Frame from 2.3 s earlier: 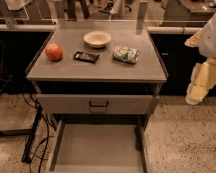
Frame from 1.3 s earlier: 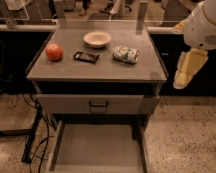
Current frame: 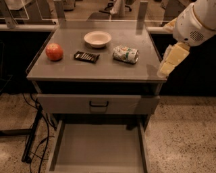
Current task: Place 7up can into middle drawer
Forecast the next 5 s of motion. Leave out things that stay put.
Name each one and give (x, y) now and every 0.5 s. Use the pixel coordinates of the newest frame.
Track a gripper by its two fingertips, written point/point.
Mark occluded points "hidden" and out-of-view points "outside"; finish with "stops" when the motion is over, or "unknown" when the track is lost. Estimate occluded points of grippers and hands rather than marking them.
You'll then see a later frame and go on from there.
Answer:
white robot gripper with yellow fingers: (162, 75)/(164, 28) (152, 67)/(156, 24) (144, 64)/(149, 25) (137, 65)/(143, 29) (130, 66)/(136, 32) (127, 67)/(133, 35) (124, 65)/(131, 35) (124, 64)/(131, 36) (125, 65)/(132, 39) (123, 63)/(128, 44) (124, 60)/(126, 48)

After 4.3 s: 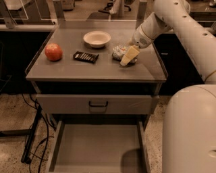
crumpled white and green 7up can: (125, 55) (125, 54) (125, 54) (126, 54) (129, 52) (133, 48) (139, 51) (142, 60) (139, 71) (133, 86) (122, 108)
white robot gripper with yellow fingers: (123, 64)/(129, 43) (124, 61)/(127, 47) (124, 60)/(126, 48) (125, 59)/(127, 48) (128, 58)/(131, 46) (133, 54)/(135, 40) (138, 59)/(141, 42) (141, 69)/(145, 50) (138, 81)/(141, 61) (131, 96)/(135, 76) (120, 118)/(123, 99)

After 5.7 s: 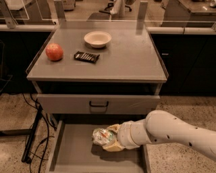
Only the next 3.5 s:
crumpled white and green 7up can: (106, 138) (107, 137) (109, 138) (108, 140) (106, 143) (105, 145) stops
white robot gripper with yellow fingers: (104, 148)/(107, 129) (106, 147)/(109, 129) (106, 147)/(110, 130) (106, 148)/(110, 132) (104, 151)/(108, 135) (103, 153)/(107, 138) stops

